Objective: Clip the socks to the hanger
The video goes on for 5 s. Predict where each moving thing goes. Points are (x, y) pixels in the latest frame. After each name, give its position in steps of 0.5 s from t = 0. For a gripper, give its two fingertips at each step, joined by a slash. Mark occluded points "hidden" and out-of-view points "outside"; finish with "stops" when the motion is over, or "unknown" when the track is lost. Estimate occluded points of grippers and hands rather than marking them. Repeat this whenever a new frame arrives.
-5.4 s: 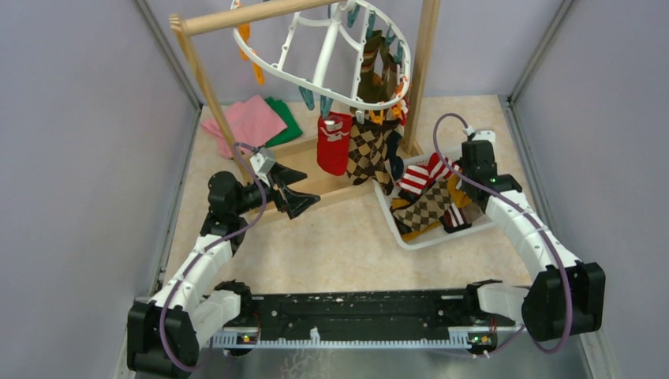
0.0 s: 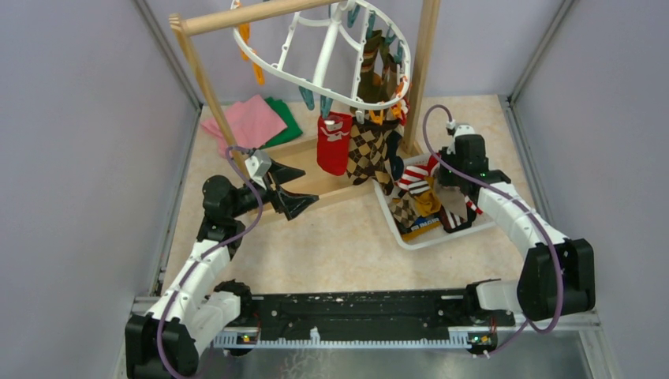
brown argyle sock: (406, 211) (406, 211) (406, 211) (406, 211) (406, 211) (406, 211) (406, 211) (406, 211) (408, 209) (413, 205) (417, 203)
mustard yellow sock: (428, 200) (428, 200) (428, 200) (428, 199) (428, 199) (428, 199) (428, 199) (429, 200) (435, 200) (448, 200) (457, 202)
robot's right gripper: (439, 174)/(442, 174) (478, 155)/(479, 155) (482, 153)/(483, 153) (489, 151)/(490, 151) (470, 139)/(471, 139) (468, 138)/(469, 138) (466, 175)/(469, 175) (447, 162)/(466, 160) (427, 185)/(436, 184) (481, 162)/(482, 162) (470, 181)/(481, 181)

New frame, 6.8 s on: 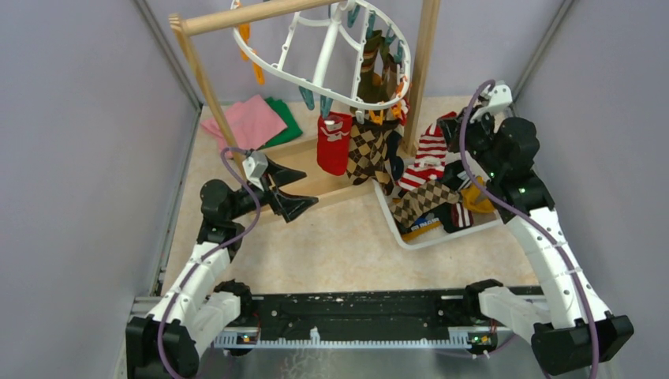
red and white striped Santa sock: (433, 146) (400, 168) (379, 181) (360, 193) (347, 206) (324, 216) (327, 213) (329, 216) (328, 215) (334, 215) (337, 215)
robot's left gripper: (306, 174)/(317, 197) (325, 184)/(331, 215) (344, 205)/(352, 238) (356, 204)/(363, 218) (349, 208)/(349, 208) (325, 211)/(325, 211) (330, 208)/(330, 208) (332, 205)/(332, 205) (332, 205)/(332, 205) (323, 213)/(325, 208) (287, 195)/(303, 221)
robot's right gripper: (439, 119)/(440, 119) (402, 143)/(403, 143) (372, 175)/(373, 174) (363, 177)/(363, 177) (366, 178)/(372, 169) (364, 221)/(370, 190) (345, 241)/(344, 207) (341, 233)/(344, 205) (340, 212)/(340, 211) (344, 210)/(344, 209) (347, 197)/(347, 196)

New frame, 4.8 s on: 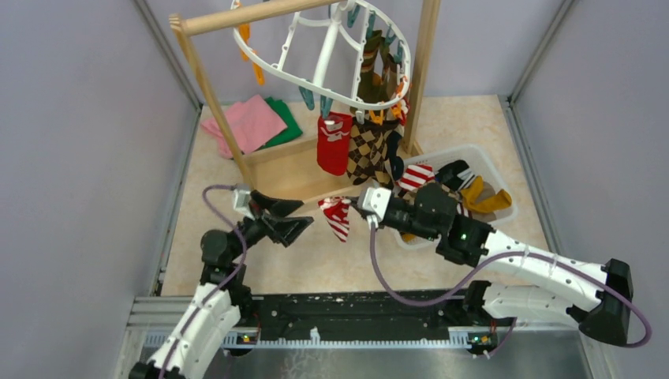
red and white striped Santa sock: (337, 215) (337, 216) (338, 215) (338, 215) (331, 208) (322, 201) (317, 192) (312, 182) stops
robot's left gripper: (303, 202)/(312, 216) (295, 185)/(311, 211) (315, 192)/(323, 217) (337, 194)/(341, 212) (338, 200)/(338, 200) (323, 181)/(323, 181) (320, 184)/(320, 184) (306, 167)/(306, 167) stops
robot's right gripper: (345, 199)/(346, 197) (343, 199)/(343, 198) (341, 202)/(341, 201) (341, 203)/(341, 201) (343, 202)/(343, 201) (347, 207)/(356, 178) (343, 209)/(352, 179) (330, 210)/(338, 179) (307, 207)/(319, 182) (296, 194)/(311, 176) (295, 184)/(308, 174)

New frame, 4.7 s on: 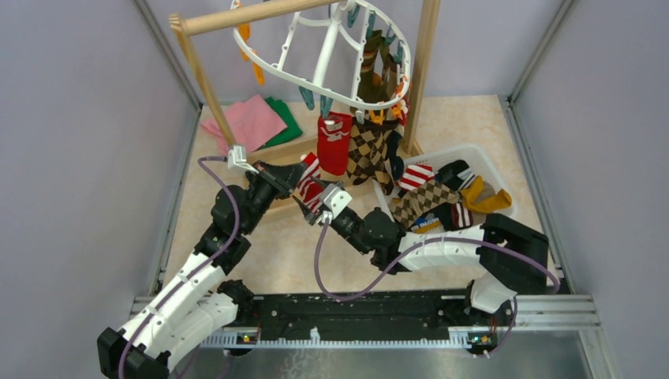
red and white striped Santa sock: (309, 182) (309, 183) (309, 184) (310, 188) (312, 191) (314, 197) (316, 203) (318, 198) (319, 190) (310, 187) (300, 184)
robot's left gripper: (304, 163)/(304, 163) (304, 163)/(304, 163) (302, 164)/(305, 162) (273, 157)/(297, 159) (279, 140)/(303, 147) (299, 158)/(314, 160) (312, 173)/(319, 173) (321, 180)/(321, 180) (308, 172)/(308, 172) (293, 165)/(293, 165) (292, 166)/(292, 166)
robot's right gripper: (293, 194)/(309, 177) (299, 181)/(304, 178) (304, 181)/(305, 181) (311, 181)/(312, 181) (310, 181)/(311, 180) (314, 191)/(314, 190) (312, 197)/(312, 196) (310, 200)/(311, 199) (310, 206)/(318, 195) (292, 209)/(312, 185) (289, 195)/(303, 182)

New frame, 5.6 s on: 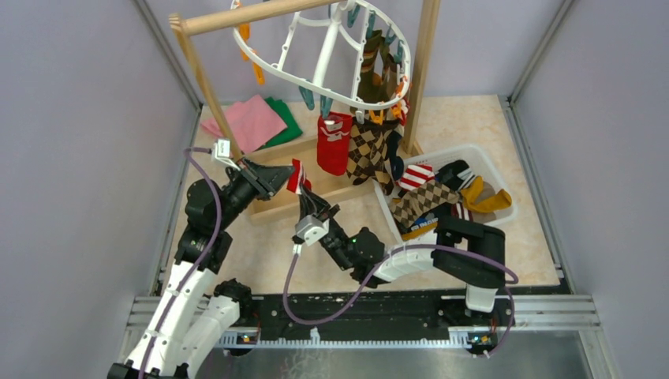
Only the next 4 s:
red and white striped Santa sock: (299, 182) (309, 181) (320, 179) (322, 179) (323, 179) (323, 179) (323, 179) (323, 175) (322, 155)
robot's left gripper: (292, 167)/(293, 167) (277, 149)/(295, 150) (292, 117)/(310, 126) (289, 97)/(307, 108) (297, 88)/(311, 98) (304, 82)/(316, 92) (309, 81)/(319, 90) (316, 84)/(318, 85) (316, 83)/(317, 84)
robot's right gripper: (299, 184)/(299, 183) (314, 175)/(315, 175) (323, 171)/(324, 170) (324, 169)/(325, 168) (326, 168)/(327, 168) (325, 168)/(326, 167) (325, 168)/(326, 167) (326, 167)/(327, 166) (322, 146)/(323, 145)

